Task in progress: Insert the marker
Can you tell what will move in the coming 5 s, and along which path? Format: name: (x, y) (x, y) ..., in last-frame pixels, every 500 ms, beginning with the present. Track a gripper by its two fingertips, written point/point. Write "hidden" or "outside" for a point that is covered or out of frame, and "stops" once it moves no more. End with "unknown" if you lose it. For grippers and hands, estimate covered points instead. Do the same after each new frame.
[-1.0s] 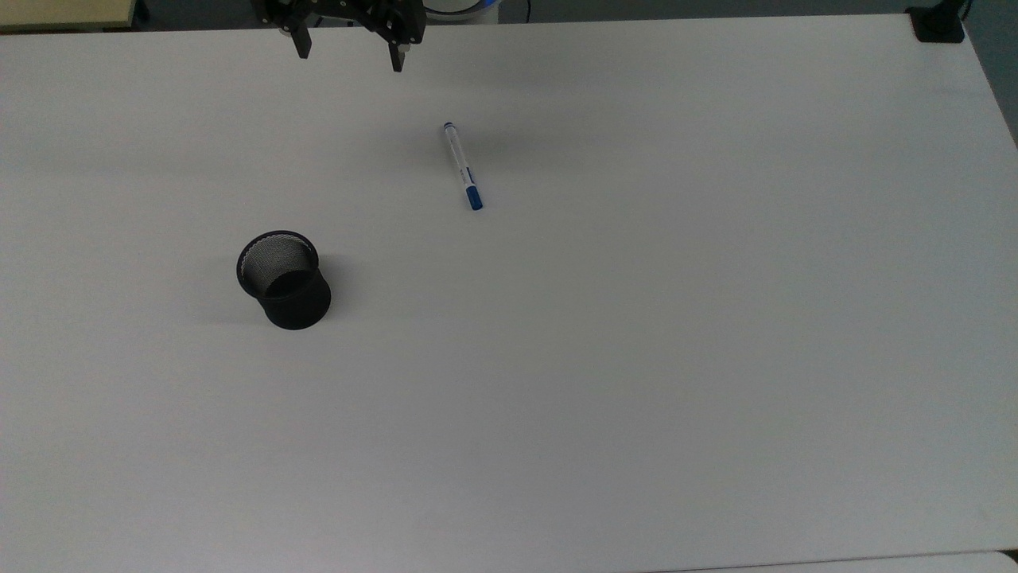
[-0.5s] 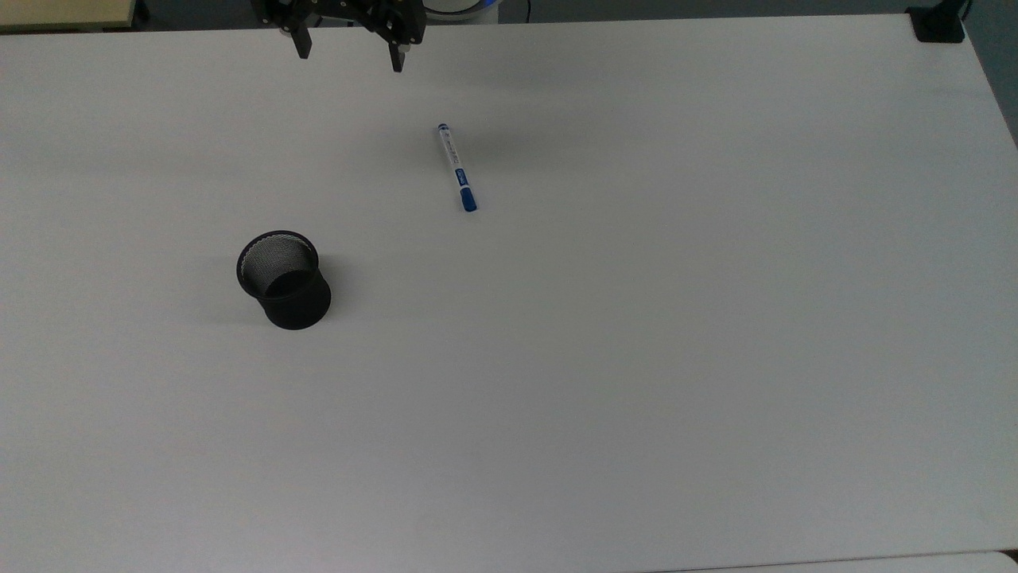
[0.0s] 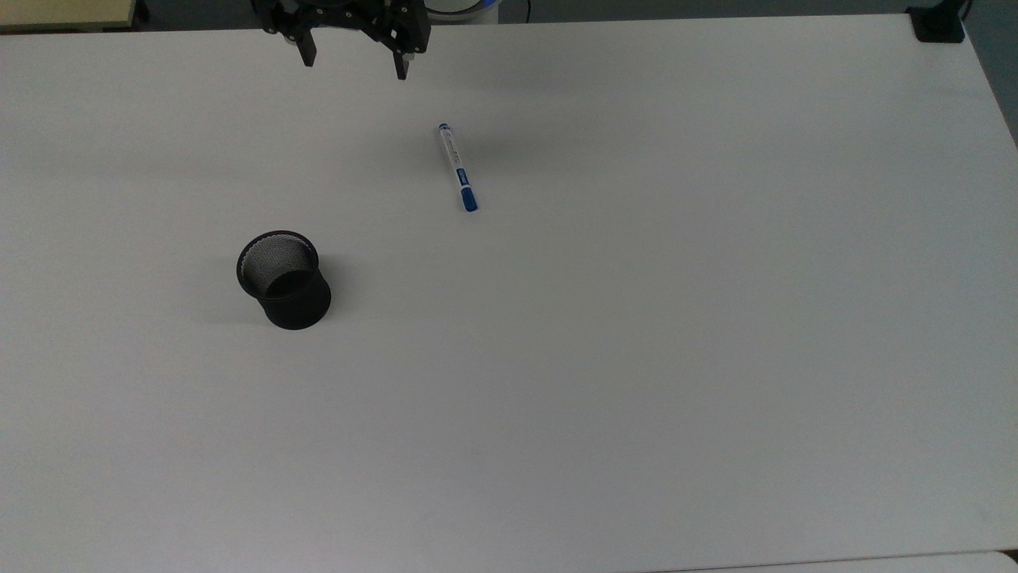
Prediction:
white marker with blue cap: (458, 167) (458, 167) (458, 167) (458, 167) (458, 167) (462, 167) (458, 172) (394, 198) (251, 233) (250, 256) (279, 288)
gripper: (316, 62)/(399, 73) (361, 109)/(440, 115) (433, 164)/(501, 161) (449, 186)/(498, 180) (459, 193)/(490, 189) (466, 200)/(484, 197) (469, 205)/(481, 204) (388, 226)/(403, 225) (220, 251)/(236, 254) (218, 275)/(234, 278) (211, 272)/(262, 283)

